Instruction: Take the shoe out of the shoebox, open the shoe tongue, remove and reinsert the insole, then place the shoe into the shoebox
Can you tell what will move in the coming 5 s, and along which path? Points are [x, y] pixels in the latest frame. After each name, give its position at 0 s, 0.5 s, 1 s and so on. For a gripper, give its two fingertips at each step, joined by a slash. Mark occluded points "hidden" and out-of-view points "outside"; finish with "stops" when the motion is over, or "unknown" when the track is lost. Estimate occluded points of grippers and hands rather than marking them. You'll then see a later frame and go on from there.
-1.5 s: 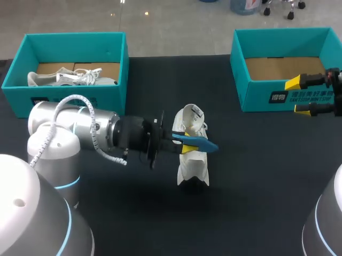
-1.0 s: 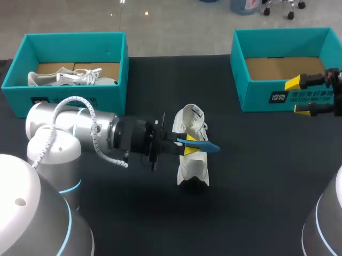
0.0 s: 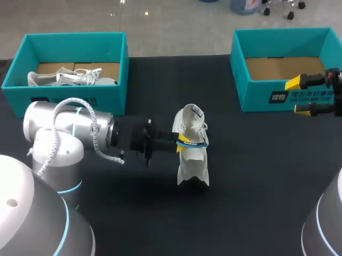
blue and black insole: [192, 144] [195, 145] [198, 146] [199, 146] [198, 147] [196, 148] [195, 151] [195, 153] [194, 147] stops
robot's left gripper: [190, 144]/[190, 146] [193, 145]/[193, 147] [199, 147]/[199, 149] [198, 149]/[197, 151] [194, 151]/[194, 153] [192, 151]/[191, 153] [193, 147]/[192, 154] [190, 150]/[189, 154] [190, 148]/[190, 150] [189, 147]/[189, 149] [192, 146]/[191, 154]

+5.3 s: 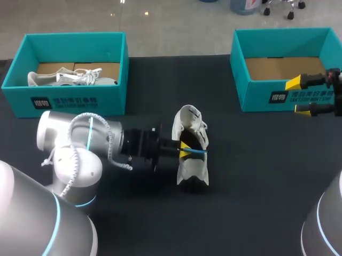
robot's left gripper: [190, 151]/[190, 153] [189, 146]/[189, 147] [190, 148]/[189, 152] [190, 147]/[190, 148] [191, 142]/[190, 153] [188, 151]/[187, 151] [190, 145]/[190, 147] [189, 152]/[188, 155] [193, 150]/[192, 151] [189, 144]/[188, 155] [189, 153]/[189, 154]

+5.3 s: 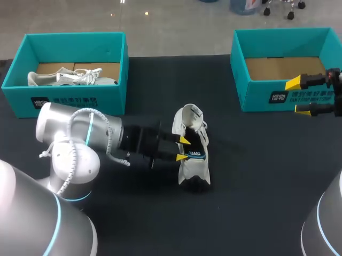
robot's left gripper: [189, 147]/[187, 156] [185, 135]/[181, 154] [181, 143]/[181, 143] [181, 137]/[181, 137] [179, 140]/[179, 141] [182, 142]/[181, 142] [186, 146]/[186, 146] [192, 150]/[192, 150] [194, 156]/[194, 156] [198, 156]/[197, 156] [195, 167]/[195, 167]

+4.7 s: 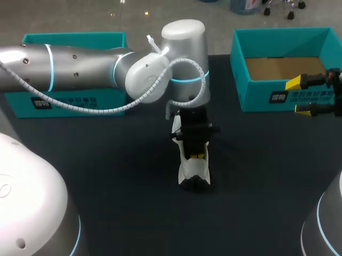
robot's left gripper: [198, 161]/[198, 161] [197, 163]/[197, 163] [198, 158]/[197, 158] [199, 163]/[198, 163] [197, 168]/[197, 169] [197, 156]/[196, 156] [191, 138]/[191, 138] [191, 138]/[191, 138] [200, 139]/[181, 140] [203, 139]/[176, 140] [202, 126]/[175, 127]

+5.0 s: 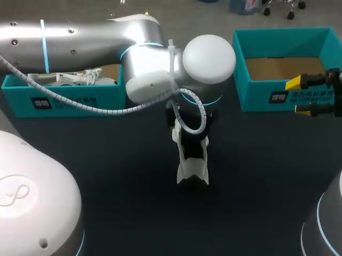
robot's left gripper: [202, 126]/[175, 127] [195, 98]/[167, 100] [191, 91]/[175, 93] [180, 96]/[180, 96] [188, 111]/[187, 111] [187, 126]/[186, 126] [189, 118]/[188, 118] [193, 127]/[192, 127] [188, 132]/[187, 132] [192, 137]/[191, 137] [191, 134]/[191, 135]

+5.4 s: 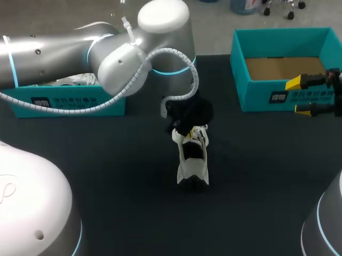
white sneaker: [191, 149] [191, 149] [191, 149] [191, 149] [191, 149] [191, 149] [190, 145] [187, 122] [183, 94] [176, 87] [169, 80]
robot's left gripper: [188, 137]/[188, 137] [184, 140]/[184, 140] [195, 156]/[195, 158] [198, 155]/[198, 175] [194, 165]/[195, 190] [195, 175]/[195, 190] [196, 180]/[197, 185] [196, 158]/[196, 162] [188, 128]/[188, 133] [185, 115]/[185, 119] [168, 110]/[168, 115]

